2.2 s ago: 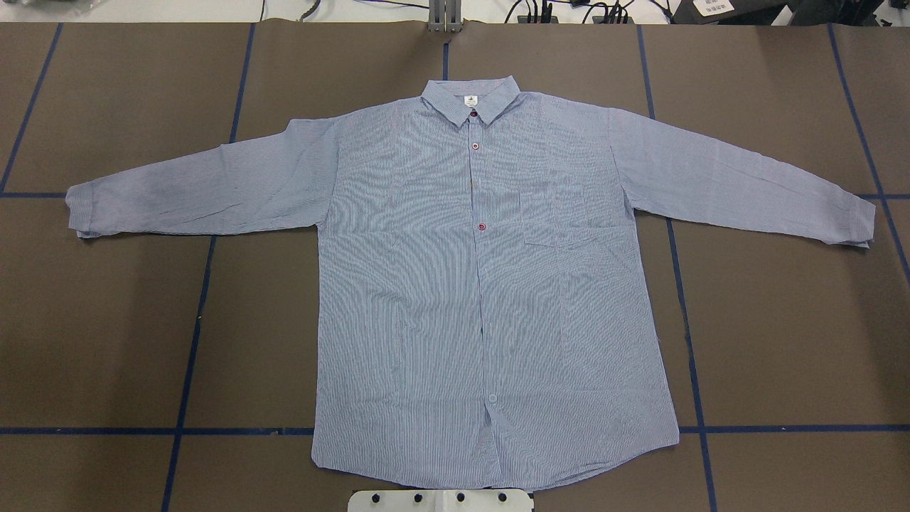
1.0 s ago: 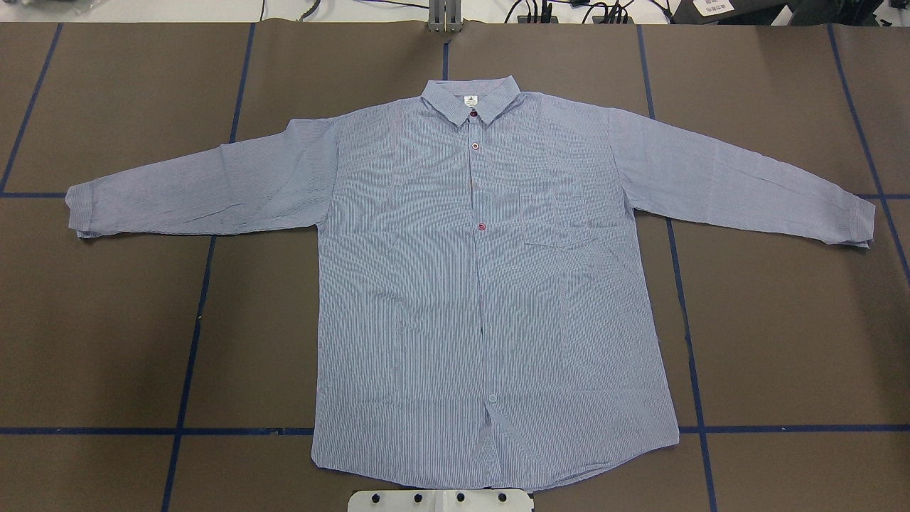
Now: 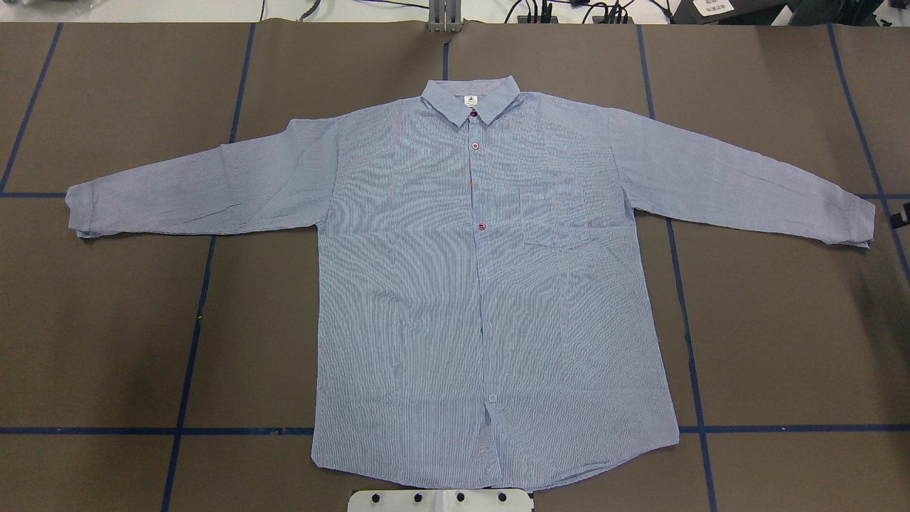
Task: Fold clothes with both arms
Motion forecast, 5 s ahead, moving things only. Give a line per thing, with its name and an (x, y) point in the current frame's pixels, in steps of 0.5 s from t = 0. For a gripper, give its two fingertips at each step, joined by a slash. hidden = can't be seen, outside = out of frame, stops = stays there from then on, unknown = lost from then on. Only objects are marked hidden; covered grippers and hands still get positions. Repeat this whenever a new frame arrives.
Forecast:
blue striped shirt: (479, 272) (479, 272) (479, 272) (479, 272) (479, 272) (479, 272) (479, 272) (480, 272) (476, 272) (468, 273) (460, 275)
robot's right gripper: (888, 228)/outside (854, 230)/(899, 228) (853, 233)/(895, 232) (858, 236)/(884, 236) (860, 237)/(881, 237) (852, 241)/(876, 240) (852, 241)/(868, 241) (864, 233)/(867, 233) (876, 192)/(877, 192) (748, 143)/(749, 143) (601, 101)/(602, 101)

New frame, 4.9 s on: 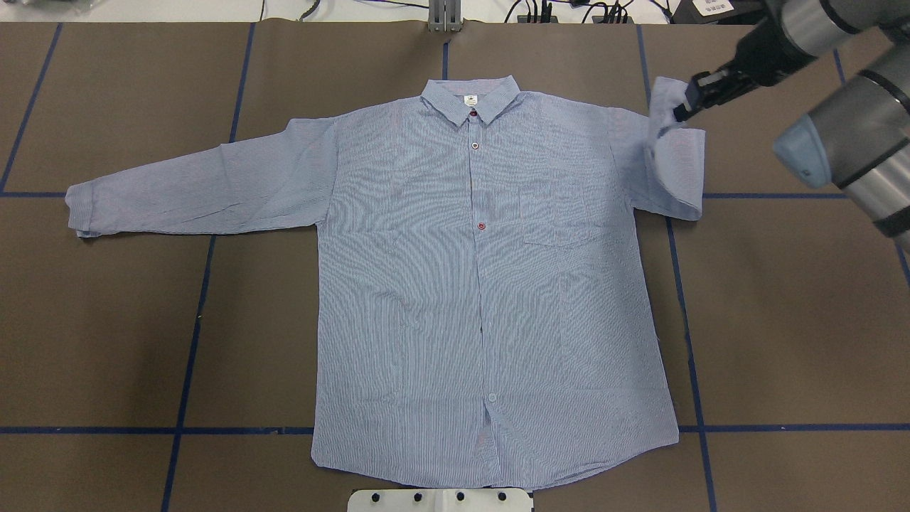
robot's left gripper: outside outside outside outside outside outside outside/(4, 162) (27, 206)/(73, 193) (50, 208)/(90, 196) (59, 205)/(92, 196) (60, 207)/(89, 199)
robot's right gripper: (623, 104)/(624, 104) (499, 106)/(501, 106) (436, 119)/(437, 119) (382, 148)/(394, 144) (347, 165)/(396, 145) (385, 150)/(439, 133) (502, 142)/(559, 129) (602, 143)/(660, 129) (622, 146)/(680, 132) stops

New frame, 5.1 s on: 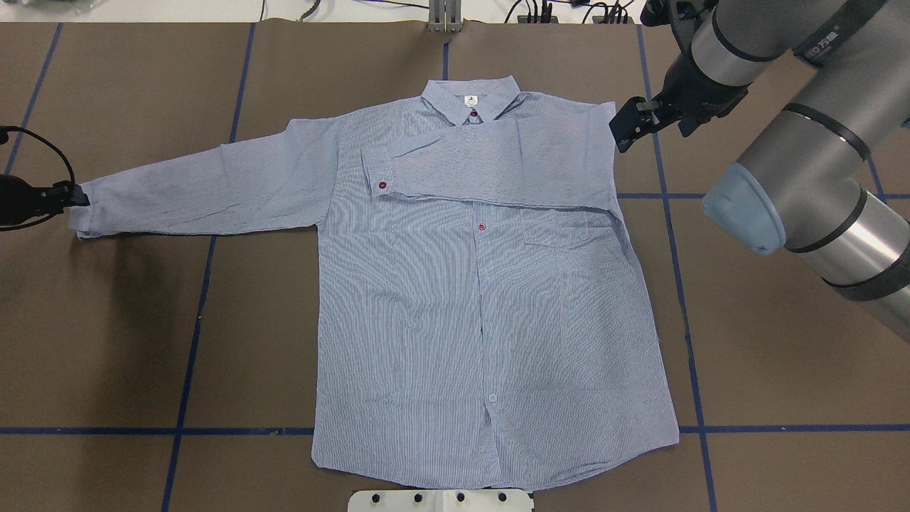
blue striped shirt: (451, 280) (451, 280) (451, 280) (452, 280) (459, 282) (475, 288) (484, 293) stops
robot's left gripper: (61, 207)/(88, 200) (66, 208)/(84, 203) (77, 207)/(77, 207) (99, 199)/(99, 199) (172, 144)/(173, 144) (308, 113)/(308, 113) (435, 73)/(435, 73) (490, 76)/(490, 76) (520, 130)/(520, 130) (539, 193)/(539, 192) (573, 221)/(573, 221)
robot's right gripper: (621, 148)/(679, 133) (622, 147)/(679, 132) (623, 146)/(681, 132) (642, 157)/(700, 143) (706, 179)/(763, 163) (796, 193)/(852, 171) (854, 204)/(908, 183) stops

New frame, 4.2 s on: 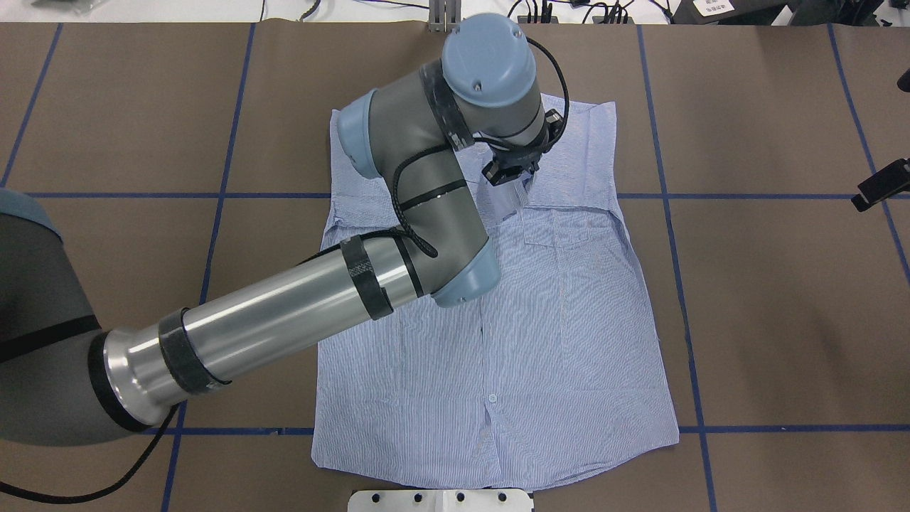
robot's left gripper: (530, 164)/(530, 164) (551, 209)/(551, 208) (583, 224)/(597, 214) (562, 232)/(609, 200) (470, 251)/(523, 226) (358, 280)/(416, 260) (320, 289)/(380, 269) stops
robot's right gripper: (859, 205)/outside (858, 205)/outside (858, 205)/outside (853, 205)/(907, 188) (805, 201)/(858, 191) (711, 236)/(763, 235) (659, 319)/(712, 321) (639, 382)/(693, 381) (641, 395)/(690, 393) (640, 406)/(685, 404) (642, 414)/(682, 412)

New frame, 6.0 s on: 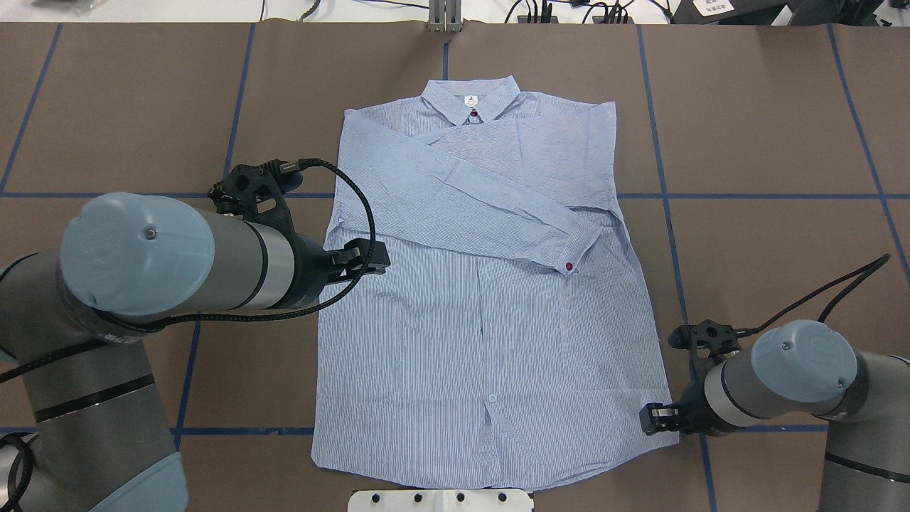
robot's left gripper: (318, 286)/(379, 266) (318, 286)/(379, 265) (312, 289)/(374, 268) (311, 290)/(373, 270) (311, 291)/(373, 270) (309, 292)/(371, 272) (293, 315)/(354, 296) (296, 410)/(355, 390) (302, 451)/(355, 433) (302, 447)/(350, 431) (301, 440)/(347, 427)
robot's right gripper: (647, 428)/(684, 427) (653, 431)/(681, 430) (658, 436)/(678, 436) (661, 438)/(680, 437) (669, 438)/(671, 437) (664, 432)/(666, 432) (657, 411)/(658, 411) (654, 387)/(655, 388) (651, 379)/(653, 379) stops

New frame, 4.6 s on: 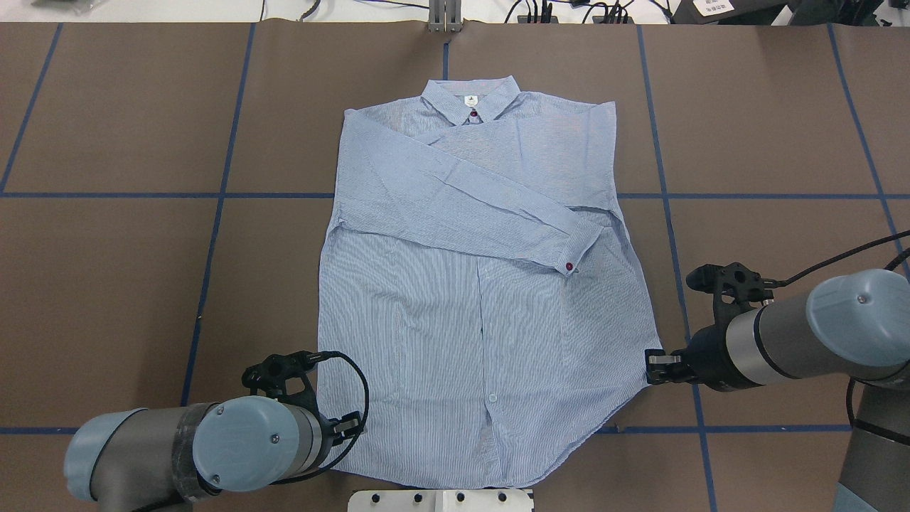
robot's left gripper: (302, 445)/(349, 429) (298, 439)/(344, 428) (297, 444)/(342, 435) (301, 446)/(344, 438) (300, 446)/(342, 438) (302, 447)/(340, 439) (307, 446)/(337, 440) (309, 447)/(338, 441) (311, 446)/(336, 441) stops

